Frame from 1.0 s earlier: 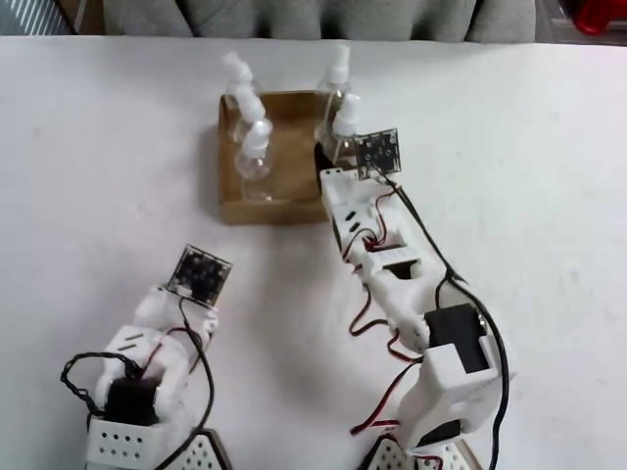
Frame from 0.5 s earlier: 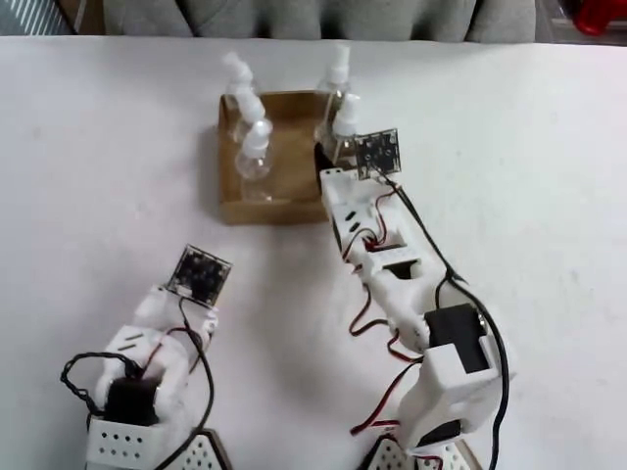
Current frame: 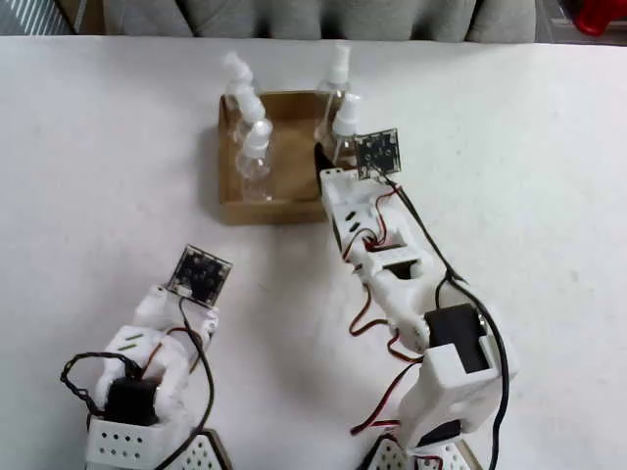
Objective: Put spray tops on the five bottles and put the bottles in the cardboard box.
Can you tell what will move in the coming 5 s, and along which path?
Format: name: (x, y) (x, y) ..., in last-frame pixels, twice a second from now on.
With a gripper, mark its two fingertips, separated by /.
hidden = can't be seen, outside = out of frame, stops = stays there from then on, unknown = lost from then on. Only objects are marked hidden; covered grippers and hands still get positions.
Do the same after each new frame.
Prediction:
right gripper: (318, 143)/(364, 142) (318, 143)/(364, 142) (319, 148)/(363, 147) (320, 153)/(362, 152) (317, 155)/(372, 153) (312, 158)/(387, 154) (314, 153)/(391, 149) (321, 148)/(403, 145) (337, 166)/(427, 162) (375, 196)/(465, 201) (384, 240)/(449, 242)

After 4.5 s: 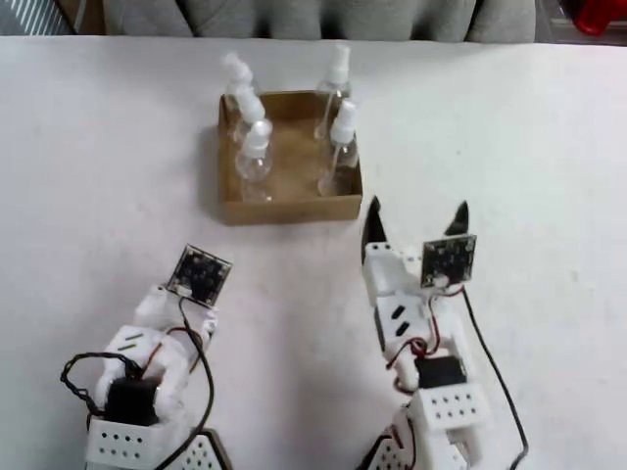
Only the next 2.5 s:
left gripper: (184, 291)/(198, 296) (184, 291)/(198, 296) (184, 291)/(198, 296) (184, 292)/(198, 297) (184, 302)/(198, 307) (185, 317)/(199, 321)
right gripper: (375, 196)/(465, 201) (384, 240)/(449, 242) (393, 285)/(433, 284) (399, 302)/(421, 299) stops

